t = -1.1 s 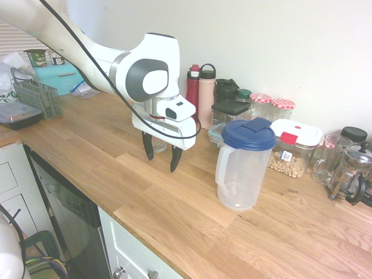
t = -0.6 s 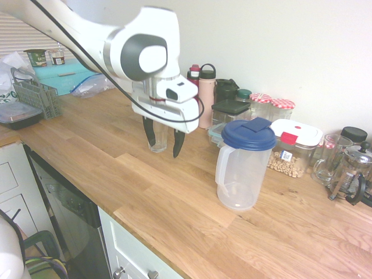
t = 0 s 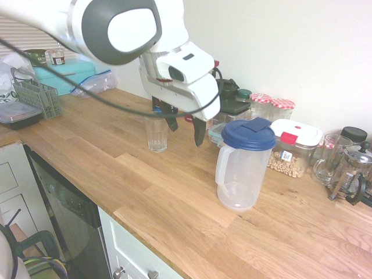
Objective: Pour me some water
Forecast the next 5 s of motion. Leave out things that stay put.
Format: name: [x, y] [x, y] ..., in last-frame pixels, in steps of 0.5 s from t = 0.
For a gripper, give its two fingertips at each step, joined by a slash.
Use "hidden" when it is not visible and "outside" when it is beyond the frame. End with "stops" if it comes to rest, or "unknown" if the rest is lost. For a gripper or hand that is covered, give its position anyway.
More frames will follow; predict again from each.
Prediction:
clear plastic pitcher with blue lid: [245, 164] [245, 164] [246, 164] [249, 162] [252, 161] [246, 150] [219, 130] [182, 118] [169, 115] [173, 120] [174, 121]
gripper: [199, 142]/[177, 129] [220, 160]/[195, 145] [234, 175]/[208, 160] [244, 172]/[223, 162] [240, 171]/[230, 166] [238, 169]/[233, 167] [208, 129]/[203, 128] [175, 106]/[171, 106] [174, 104]/[170, 105] stops

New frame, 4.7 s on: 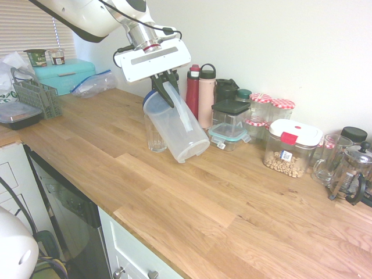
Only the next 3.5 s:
clear plastic pitcher with blue lid: [175, 122] [172, 119] [180, 115] [210, 127] [239, 144] [259, 145] [250, 155] [249, 160]
gripper: [177, 101]/[174, 102] [176, 102]/[173, 103] [178, 94]/[174, 95] [208, 104]/[204, 104] [231, 147]/[227, 146] [242, 143]/[238, 141] [230, 156]/[226, 153] [228, 160]/[225, 158]

